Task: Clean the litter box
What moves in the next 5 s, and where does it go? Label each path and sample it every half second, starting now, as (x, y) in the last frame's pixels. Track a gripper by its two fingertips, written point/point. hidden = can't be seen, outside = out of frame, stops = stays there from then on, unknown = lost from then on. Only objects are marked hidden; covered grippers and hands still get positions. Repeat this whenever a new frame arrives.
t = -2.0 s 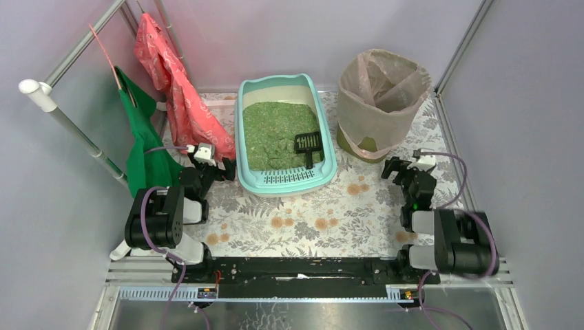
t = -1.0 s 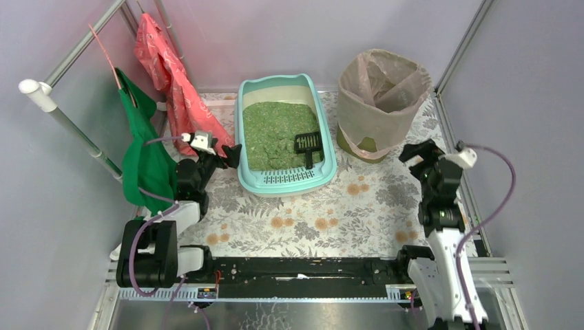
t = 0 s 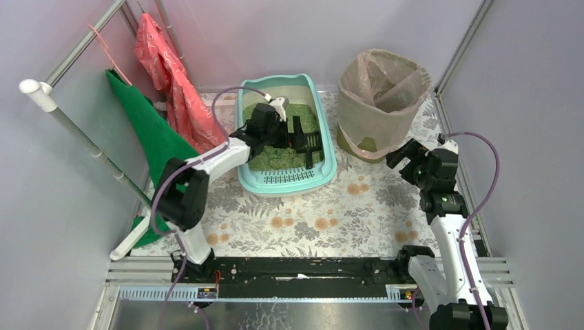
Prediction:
teal litter box: (285, 137) (284, 137) (280, 144) (273, 153) stops
black slotted litter scoop: (308, 146) (308, 146) (304, 153) (297, 161) stops
robot's left gripper: (285, 140)/(305, 140) (269, 167)/(291, 166) (263, 176)/(284, 175) (256, 186)/(278, 184) (273, 141)/(296, 139) (299, 102)/(321, 99) (318, 100)/(336, 96) (334, 135)/(352, 134) (341, 143)/(360, 145) (336, 146)/(356, 151) (306, 129)/(329, 134)
robot's right gripper: (387, 155)/(406, 169) (385, 155)/(405, 168) (380, 154)/(398, 166) (384, 150)/(403, 164) (393, 139)/(412, 154) (427, 113)/(438, 135) (428, 110)/(434, 133) (425, 110)/(431, 132) (434, 116)/(439, 140) (459, 103)/(464, 129) (399, 21)/(423, 34)

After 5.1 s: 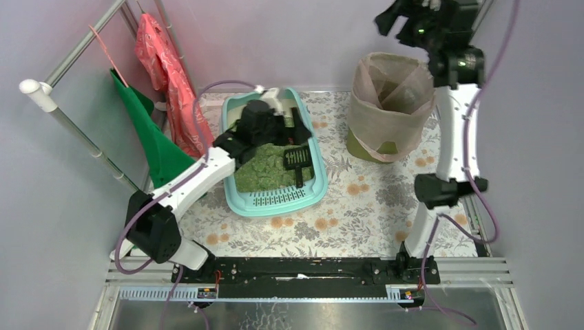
green bin with plastic liner: (391, 107) (390, 108) (390, 110) (387, 115) (384, 117) stops
robot's left gripper: (289, 133)/(310, 132) (264, 137)/(286, 132) (267, 144)/(289, 140) (266, 151)/(288, 147) (266, 152)/(288, 148) (265, 153)/(287, 148) (271, 155)/(292, 148) (280, 175)/(295, 163) (287, 173)/(296, 158) (288, 167)/(295, 155) (289, 157)/(289, 157)
robot's right gripper: (375, 19)/(401, 28) (335, 103)/(359, 102) (352, 101)/(353, 101) (349, 115)/(350, 114) (331, 119)/(357, 115) (345, 96)/(375, 95) (319, 104)/(345, 98) (296, 125)/(319, 117) (299, 121)/(322, 112) (299, 122)/(322, 113) (300, 126)/(323, 117)

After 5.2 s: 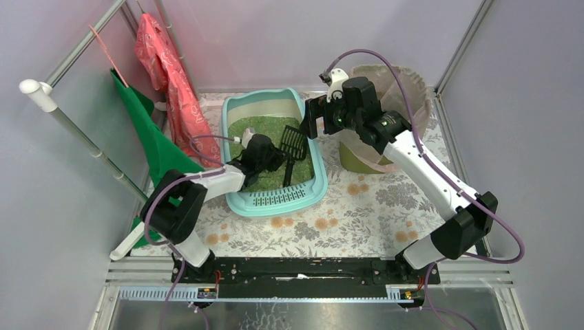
black slotted litter scoop: (293, 149) (281, 134) (275, 123) (274, 105) (281, 104) (281, 102) (280, 110) (282, 123) (287, 130) (288, 128) (282, 118)
robot's left gripper: (287, 155)/(287, 154) (275, 145)/(275, 145) (267, 132)/(268, 131) (266, 115)/(266, 114) (276, 116)/(276, 115) (276, 113)/(275, 112) (273, 121)/(272, 112) (263, 120)/(275, 108) (274, 119)/(275, 119) (274, 122)/(275, 121) (268, 124)/(268, 123)
robot's right gripper: (300, 127)/(323, 118) (312, 116)/(335, 111) (305, 112)/(327, 106) (285, 130)/(301, 125) (278, 136)/(293, 130) (282, 145)/(285, 144) (283, 149)/(284, 149) (292, 161)/(292, 161) (298, 170)/(299, 170) (295, 169)/(303, 166) (305, 152)/(321, 145)

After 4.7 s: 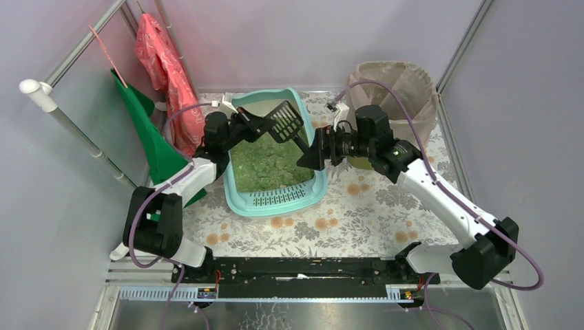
black slotted litter scoop: (287, 127) (277, 110) (270, 103) (271, 104) (271, 107) (272, 109) (286, 111) (295, 117) (297, 119) (297, 109) (297, 113)
robot's left gripper: (273, 120)/(273, 120) (259, 108)/(259, 108) (253, 103)/(253, 103) (254, 105)/(254, 105) (257, 109)/(257, 109) (263, 111)/(265, 100) (265, 108)/(272, 102) (278, 111)/(279, 110) (278, 116)/(278, 116) stops
robot's right gripper: (297, 163)/(311, 156) (306, 142)/(323, 137) (303, 130)/(317, 127) (300, 123)/(313, 120) (303, 120)/(304, 120) (303, 121)/(304, 120) (318, 117)/(319, 117) (324, 121)/(326, 121) (322, 119)/(328, 120) (319, 119)/(329, 119) (324, 112)/(334, 112)

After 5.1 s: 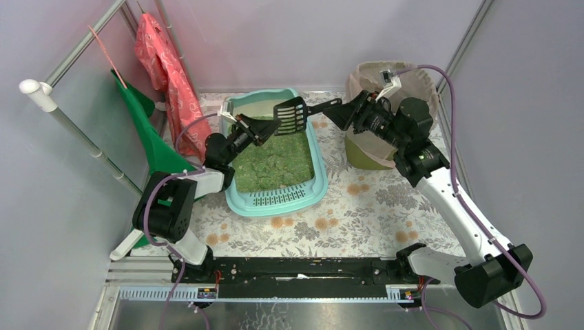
black slotted litter scoop: (297, 114) (300, 116) (305, 122) (306, 124) (308, 117) (290, 118) (281, 136) (285, 129) (283, 129) (277, 133) (275, 137)
green garment on hanger: (157, 162) (157, 162) (157, 162) (157, 162) (156, 162) (148, 156) (143, 151) stops
robot's left gripper: (278, 119)/(278, 119) (282, 121)/(282, 121) (286, 128)/(286, 128) (289, 130)/(287, 125) (275, 128)/(284, 119) (251, 135)/(265, 125) (238, 134)/(253, 124) (235, 134)/(250, 123) (235, 135)/(250, 124) (235, 137)/(250, 127) (237, 140)/(251, 129)
robot's right gripper: (324, 110)/(334, 110) (323, 109)/(331, 110) (327, 108)/(331, 108) (328, 108)/(330, 108) (331, 101)/(333, 102) (301, 101)/(303, 101) (285, 119)/(288, 118) (284, 112)/(287, 111) (280, 112)/(283, 111) (280, 118)/(282, 118) (277, 123)/(280, 123)

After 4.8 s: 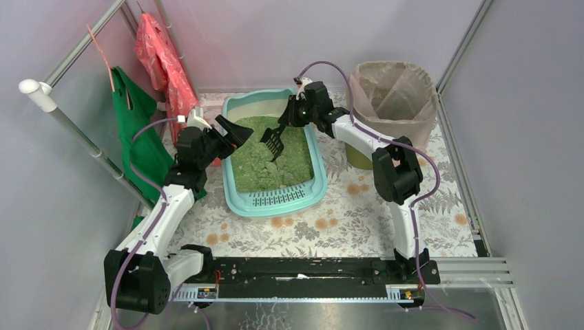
black slotted litter scoop: (276, 137) (275, 139) (269, 148) (267, 150) (266, 151) (267, 153) (269, 149) (271, 139) (277, 126) (276, 121) (274, 120)
green bin with plastic liner: (390, 114) (390, 114) (390, 114) (390, 114) (390, 114) (390, 114) (391, 113) (396, 112) (405, 109) stops
robot's right gripper: (278, 123)/(280, 123) (277, 124)/(279, 124) (268, 134)/(270, 133) (265, 135)/(268, 135) (270, 136)/(272, 136) (273, 135)/(275, 136) (279, 125)/(281, 126) (281, 114)/(282, 115) (292, 102)/(293, 103) stops

